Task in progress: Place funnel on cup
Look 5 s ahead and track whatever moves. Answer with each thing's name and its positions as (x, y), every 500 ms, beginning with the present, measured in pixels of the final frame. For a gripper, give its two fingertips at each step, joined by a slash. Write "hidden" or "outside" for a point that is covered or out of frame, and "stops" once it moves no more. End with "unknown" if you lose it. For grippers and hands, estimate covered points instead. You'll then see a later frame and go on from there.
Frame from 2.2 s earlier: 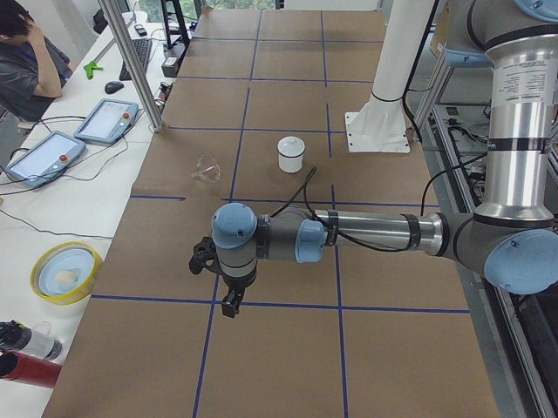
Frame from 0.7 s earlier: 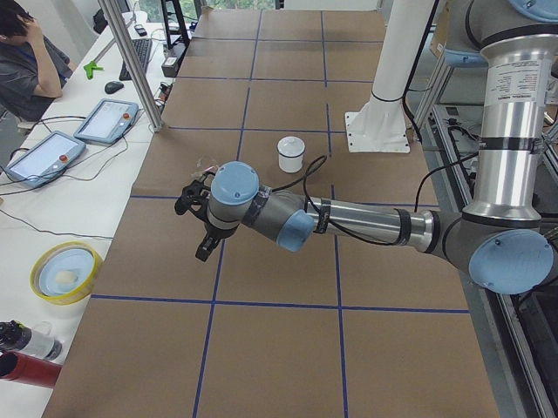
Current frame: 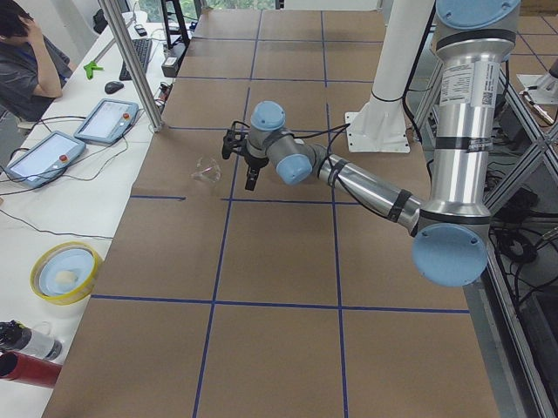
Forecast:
white round lid: hidden hidden hidden (291, 145) (291, 145) (289, 144) (286, 141) (284, 139) (292, 163) (298, 184) (299, 185)
black robot gripper: (248, 190)/(251, 186) (265, 175)/(267, 171) (281, 160)/(282, 156) (297, 145)/(297, 141) (296, 147)/(297, 143) (294, 145)/(295, 141) (291, 141)/(291, 137) (288, 139)/(289, 135) (295, 163)/(296, 159) (301, 183)/(302, 180) (295, 180)/(296, 176)

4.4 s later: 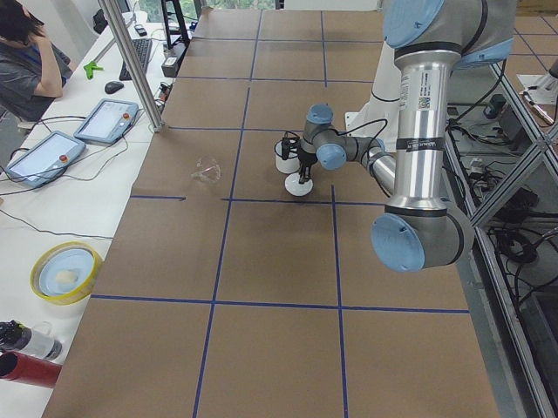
clear glass funnel: (207, 172) (207, 172) (207, 172) (207, 172) (207, 172) (207, 172) (207, 172) (207, 172) (207, 172) (207, 158) (207, 144)
black robot gripper: (302, 184)/(303, 180) (296, 180)/(297, 176) (290, 177)/(291, 173) (268, 168)/(270, 164) (232, 155)/(235, 152) (220, 166)/(222, 162) (210, 170)/(213, 165) (207, 169)/(209, 165) (205, 167)/(207, 164) (203, 152)/(206, 149) (202, 136)/(206, 134)

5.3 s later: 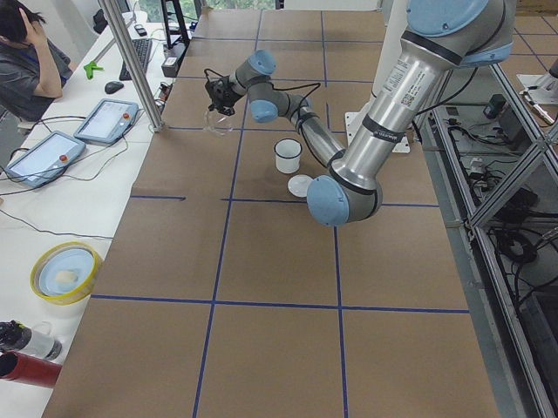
clear glass funnel: (218, 123) (254, 119) (272, 123) (279, 133) (287, 142) stops
black robot gripper: (213, 111)/(216, 110) (249, 109)/(252, 106) (268, 114)/(270, 110) (276, 123)/(278, 120) (285, 133)/(286, 129) (285, 134)/(287, 131) (284, 135)/(285, 131) (280, 137)/(282, 132) (248, 157)/(249, 153) (240, 233)/(243, 228) (238, 290)/(241, 284)

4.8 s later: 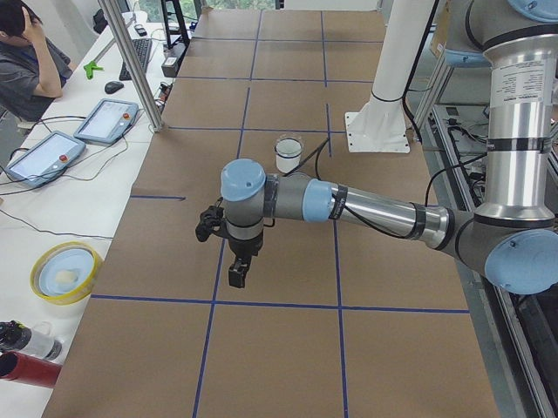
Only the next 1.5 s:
black robot gripper: (235, 287)/(239, 282) (243, 295)/(246, 290) (250, 302)/(253, 297) (257, 310)/(259, 304)

